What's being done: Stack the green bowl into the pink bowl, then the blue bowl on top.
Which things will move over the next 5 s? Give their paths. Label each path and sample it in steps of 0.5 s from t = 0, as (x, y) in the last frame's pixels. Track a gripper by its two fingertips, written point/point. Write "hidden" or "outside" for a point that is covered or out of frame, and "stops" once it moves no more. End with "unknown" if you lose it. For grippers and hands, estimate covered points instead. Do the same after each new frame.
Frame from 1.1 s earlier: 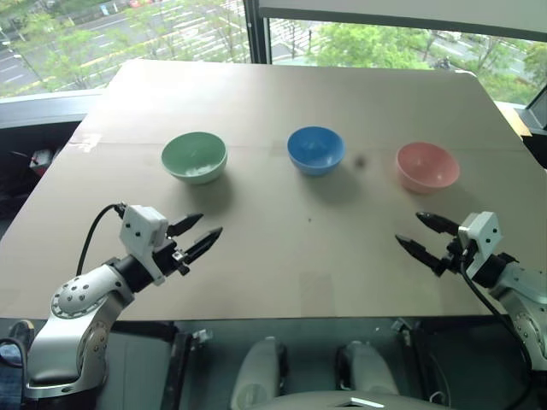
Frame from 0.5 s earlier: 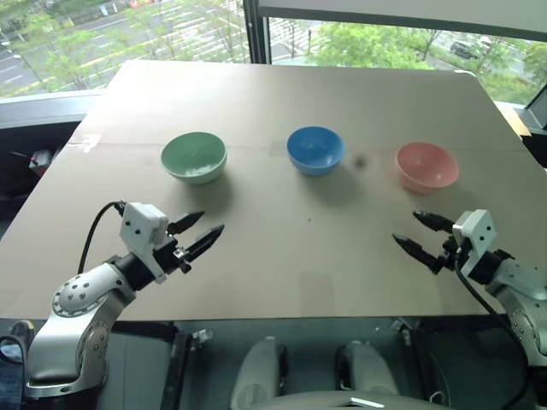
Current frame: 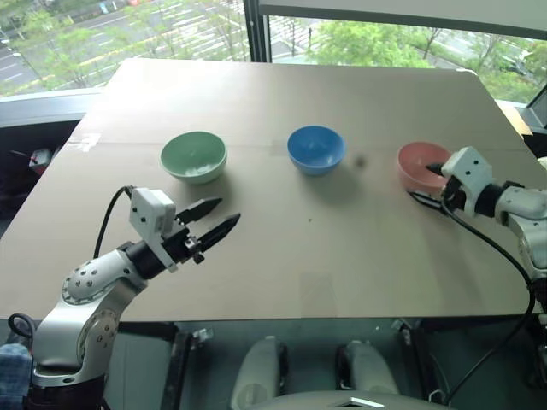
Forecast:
pink bowl: (427, 167) (422, 164) (400, 169) (345, 198) (304, 222) (303, 222) (305, 222) stops
green bowl: (194, 158) (190, 159) (185, 160) (185, 160) (187, 159) (188, 159) (191, 158) (194, 158) (191, 156) (208, 148) (314, 152)
left gripper: (222, 199)/(241, 214) (234, 206)/(250, 225) (235, 215)/(250, 236) (224, 214)/(239, 234) (216, 215)/(231, 234) (212, 207)/(228, 226) (203, 192)/(221, 208) (202, 166)/(217, 183) (200, 168)/(212, 184) (221, 160)/(230, 172) (302, 174)/(310, 192)
right gripper: (425, 167)/(407, 191) (412, 170)/(402, 187) (388, 182)/(381, 193) (341, 213)/(333, 226) (311, 222)/(304, 249) (346, 193)/(340, 236) (410, 178)/(400, 219) (419, 176)/(406, 220) (423, 173)/(407, 216) (424, 172)/(407, 215) (416, 170)/(399, 214)

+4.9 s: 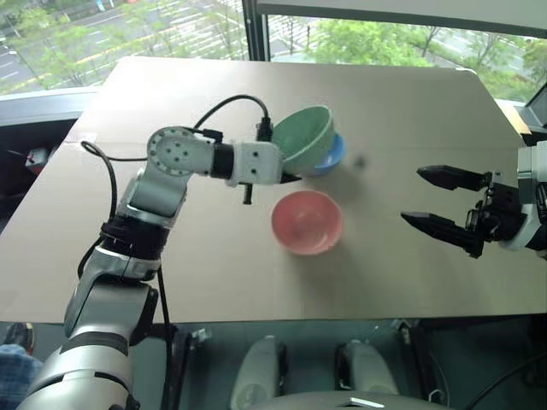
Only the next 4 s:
pink bowl: (308, 222) (309, 222) (312, 221) (305, 221) (299, 223) (297, 223) (295, 224) (299, 223) (300, 223)
green bowl: (301, 141) (315, 177) (316, 209) (306, 216) (300, 218) (297, 220) (294, 221) (299, 220) (300, 218)
blue bowl: (315, 150) hidden (315, 150) (312, 149) (304, 149) (307, 147) (313, 143) (312, 158) (302, 203)
left gripper: (296, 162)/(303, 179) (291, 167)/(300, 196) (277, 159)/(287, 200) (192, 165)/(220, 195) (152, 188)/(187, 213) (147, 198)/(183, 224) (155, 197)/(189, 224) (183, 186)/(210, 216) (204, 172)/(226, 203)
right gripper: (416, 171)/(400, 214) (411, 171)/(395, 215) (405, 172)/(390, 216) (368, 143)/(350, 179) (319, 148)/(313, 178) (306, 159)/(302, 177) (307, 160)/(303, 174) (317, 179)/(308, 197) (301, 198)/(300, 224)

